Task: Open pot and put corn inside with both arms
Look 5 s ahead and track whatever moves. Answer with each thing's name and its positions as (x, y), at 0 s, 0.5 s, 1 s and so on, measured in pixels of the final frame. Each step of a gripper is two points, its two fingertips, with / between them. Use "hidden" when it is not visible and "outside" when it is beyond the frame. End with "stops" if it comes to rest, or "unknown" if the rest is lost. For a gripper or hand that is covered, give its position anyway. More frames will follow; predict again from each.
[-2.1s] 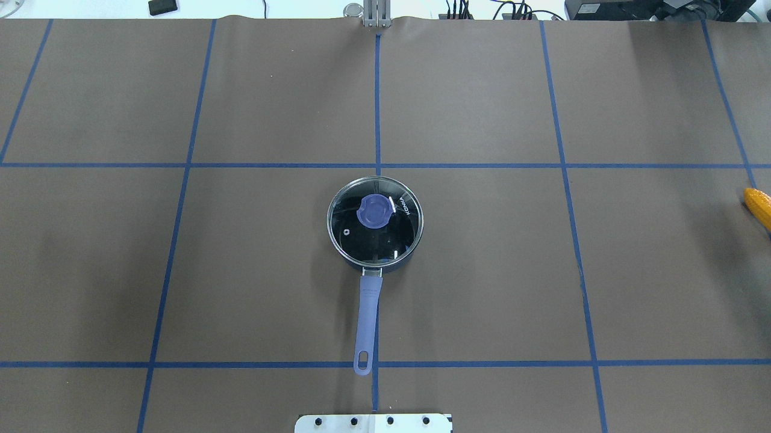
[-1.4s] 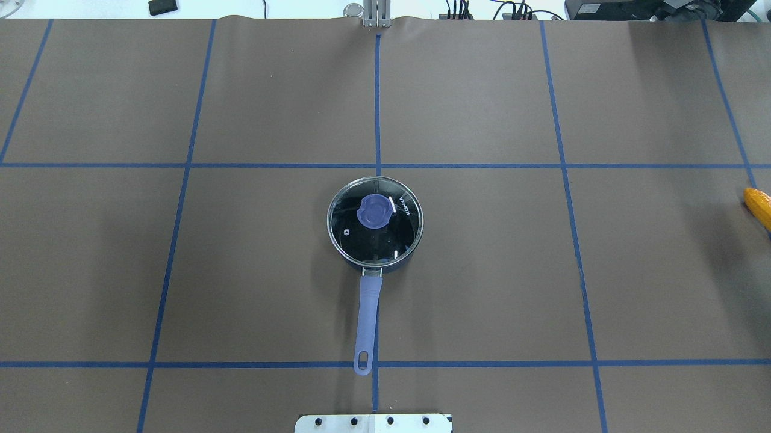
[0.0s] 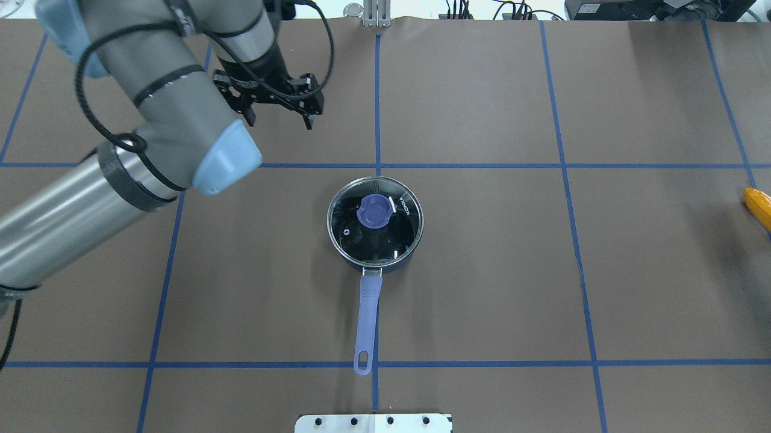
glass lid with blue knob: (375, 221) (375, 221) (375, 221) (375, 221) (375, 221) (375, 221) (375, 221) (375, 221) (373, 217) (357, 199) (304, 173)
robot's left gripper: (267, 128)/(319, 131) (322, 169)/(375, 175) (335, 198)/(387, 206) (341, 210)/(391, 220) (349, 207)/(397, 219) (349, 207)/(397, 219) (352, 206)/(399, 218) (355, 206)/(396, 217) (359, 206)/(389, 213) (343, 184)/(375, 190) (278, 149)/(310, 158)

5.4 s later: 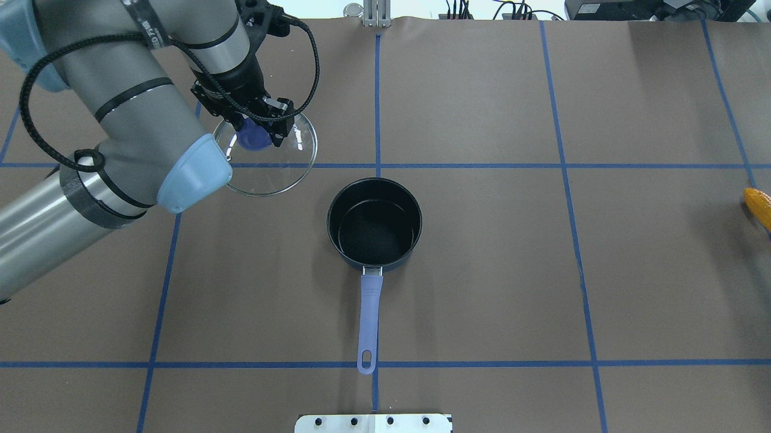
glass lid with blue knob: (265, 153) (242, 136) (224, 123) (202, 130) (169, 144) (136, 159) (102, 174) (94, 184) (94, 188) (100, 190) (106, 192)
yellow corn cob: (763, 212) (763, 212) (762, 211) (760, 202) (735, 184) (701, 161) (667, 138) (549, 158) (463, 190) (439, 198) (414, 205)
robot's left gripper: (246, 131)/(278, 142) (222, 116)/(254, 126) (203, 102)/(235, 113) (182, 109)/(213, 120) (141, 121)/(171, 134) (105, 134)/(132, 149) (84, 155)/(109, 170) (77, 168)/(100, 181) (78, 171)/(101, 184) (88, 182)/(110, 192) (90, 185)/(112, 194)
robot's right gripper: outside outside outside (770, 214)/outside (759, 200)/(770, 190) (739, 163)/(753, 153) (664, 146)/(682, 138) (538, 166)/(561, 162) (455, 199)/(477, 196) (418, 210)/(440, 207) (401, 213)/(423, 210)

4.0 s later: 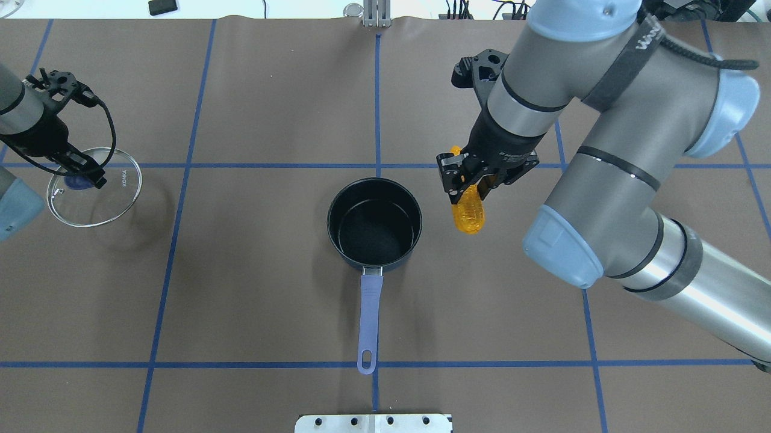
glass lid with blue knob: (94, 188) (100, 190) (106, 192) (112, 194) (115, 197) stops
yellow corn cob: (464, 190) (439, 197) (414, 205) (394, 213) (387, 221) (371, 227) (359, 229) stops
robot's left gripper: (78, 171)/(101, 184) (87, 182)/(110, 192) (90, 185)/(112, 194) (90, 184)/(114, 194) (85, 178)/(119, 192) (86, 171)/(120, 185) (56, 143)/(92, 157) outside/(26, 138) outside outside outside
robot's right gripper: (456, 199)/(478, 196) (418, 210)/(441, 207) (401, 213)/(423, 210) (385, 220)/(406, 217) (375, 229)/(396, 226) (366, 231)/(398, 225) (369, 196)/(418, 190) (445, 147)/(494, 143) (540, 116)/(594, 108) (652, 96)/(709, 85) (722, 122)/outside

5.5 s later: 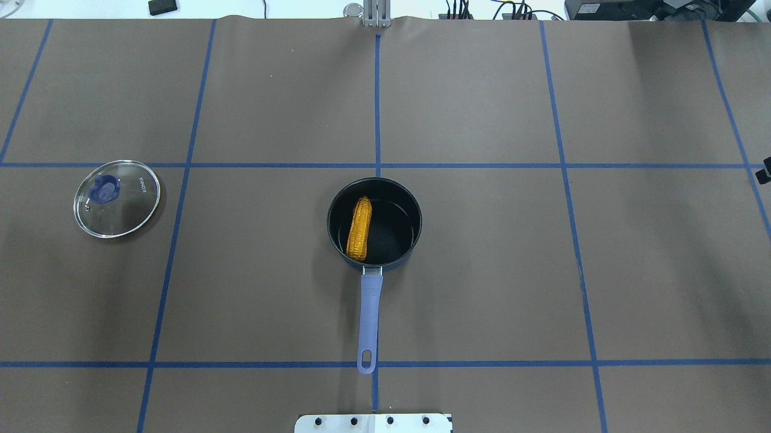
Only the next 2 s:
robot's right gripper: (761, 179)/outside outside outside outside outside

